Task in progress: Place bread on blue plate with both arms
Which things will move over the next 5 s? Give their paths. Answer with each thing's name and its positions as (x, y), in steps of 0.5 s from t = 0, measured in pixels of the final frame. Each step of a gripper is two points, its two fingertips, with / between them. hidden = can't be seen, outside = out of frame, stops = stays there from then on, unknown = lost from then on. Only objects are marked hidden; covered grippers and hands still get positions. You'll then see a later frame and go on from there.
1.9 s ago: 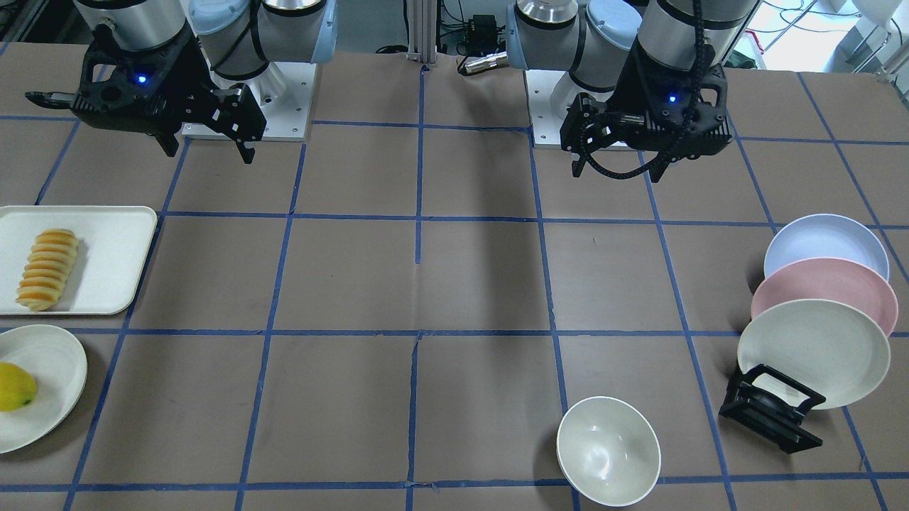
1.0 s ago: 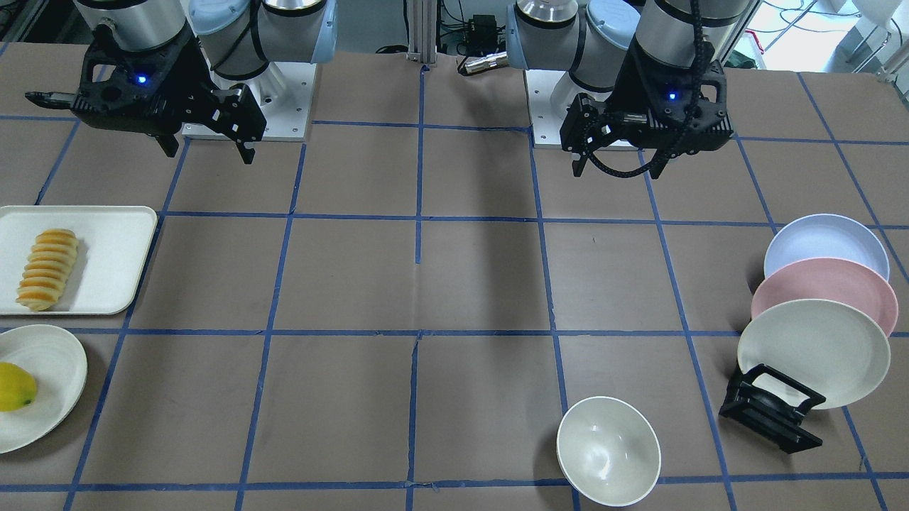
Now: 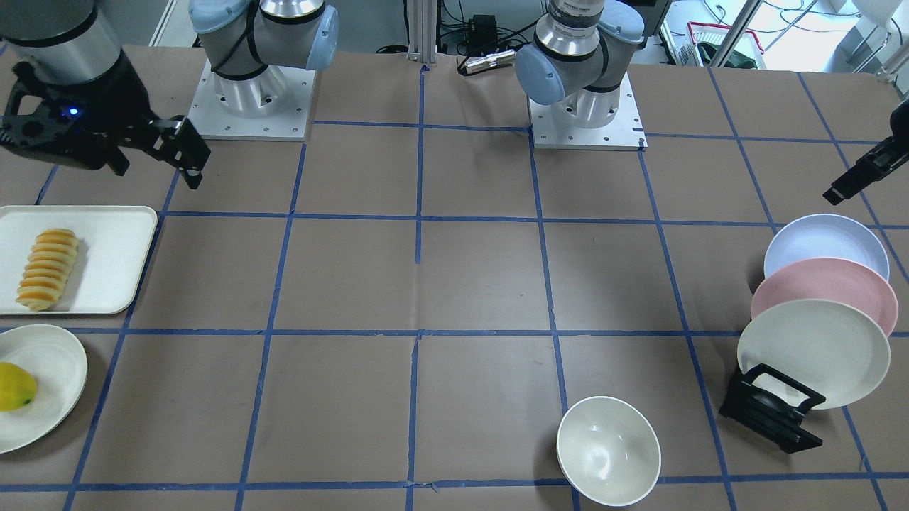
striped bread loaf: (48, 268) (48, 268) (48, 268) (48, 268) (48, 268) (47, 268) (47, 268) (36, 263) (49, 260) (86, 260) (112, 260)
robot's left gripper: (869, 169)/(826, 200) (891, 170)/(863, 205) (891, 191)/(873, 230) (861, 205)/(846, 235) (861, 204)/(846, 235) (865, 215)/(852, 243) (861, 228)/(854, 245) (856, 240)/(855, 242) (850, 238)/(850, 238) (863, 221)/(863, 221) (863, 200)/(863, 200)
robot's right gripper: (197, 183)/(130, 171) (103, 217)/(41, 208) (33, 249)/outside (40, 266)/outside (62, 273)/(12, 266) (70, 274)/(22, 268) (61, 274)/(38, 271) (42, 269)/(32, 268) (42, 260)/(34, 259) (94, 264)/(86, 264) (122, 261)/(115, 261)

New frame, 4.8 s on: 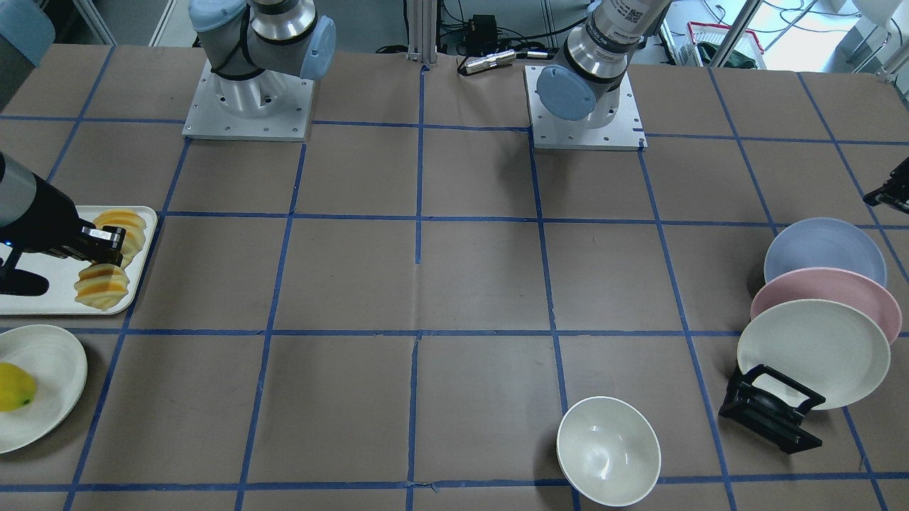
blue plate: (825, 261) (825, 261) (825, 261) (826, 262) (826, 263) (830, 256) (836, 243) (836, 230) (781, 220) (725, 210) (633, 236)
robot's left gripper: (867, 204)/(867, 204) (865, 211)/(865, 211) (869, 222)/(864, 233) (855, 231)/(851, 242) (849, 236)/(849, 238) (853, 235)/(853, 235) (859, 219)/(859, 219) (867, 192)/(867, 192) (855, 162)/(855, 162) (762, 169)/(762, 169) (634, 228)/(634, 228)

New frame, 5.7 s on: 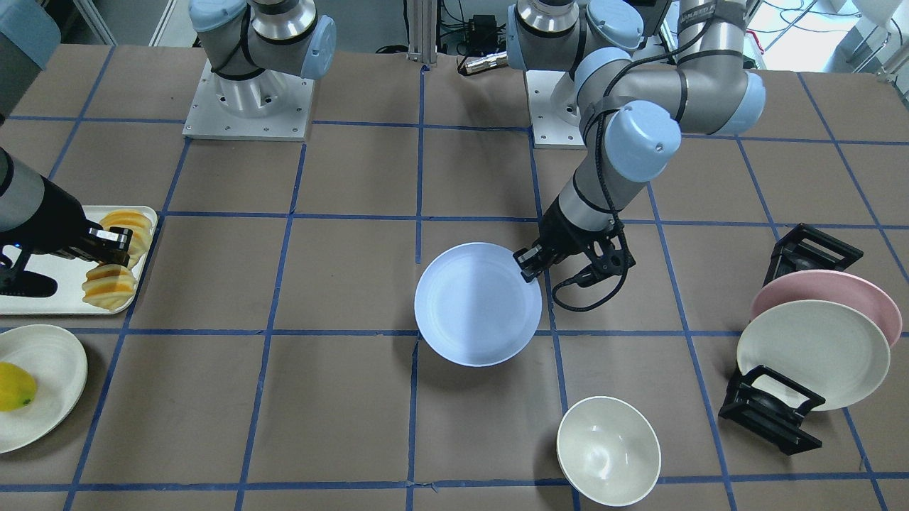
striped bread loaf: (118, 261) (166, 263) (214, 264) (262, 265) (340, 284) (416, 304) (424, 304) (419, 302) stops
blue plate: (477, 304) (458, 306) (438, 308) (418, 311) stops
robot's left gripper: (507, 279)/(507, 279) (468, 279)/(468, 279) (485, 283)/(460, 294) (623, 261)/(563, 275) (689, 192)/(621, 206) (684, 191)/(617, 204) (647, 192)/(577, 188) (677, 175)/(603, 165) (663, 178)/(590, 170) stops
robot's right gripper: (126, 263)/(119, 262) (129, 262)/(122, 262) (203, 266)/(196, 266) (318, 273)/(311, 273) (392, 288)/(386, 286) (419, 304)/(414, 302) (430, 303)/(424, 302) (442, 303)/(408, 296) (443, 304)/(394, 293) (374, 283)/(316, 274) (299, 221)/(233, 216)

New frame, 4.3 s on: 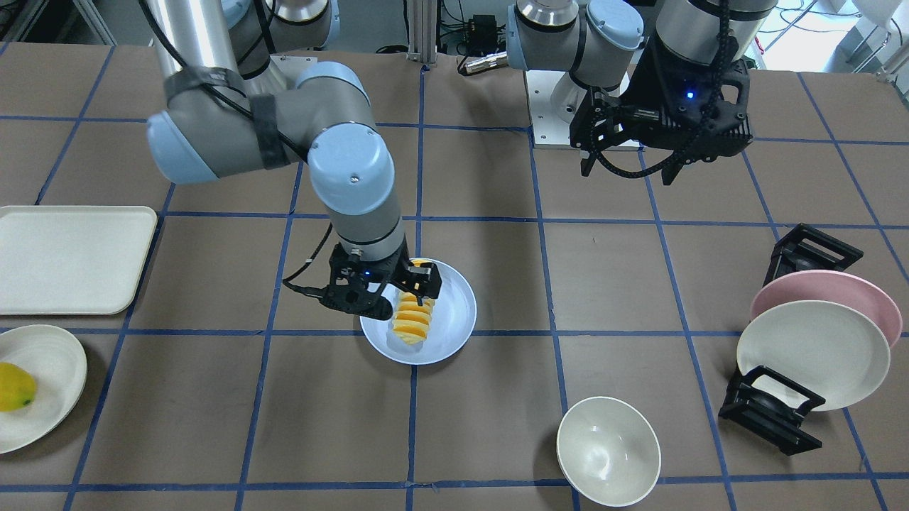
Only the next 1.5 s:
robot's right gripper: (417, 298)/(364, 286) (321, 249)/(258, 244) (279, 195)/(212, 189) (246, 191)/(177, 180)

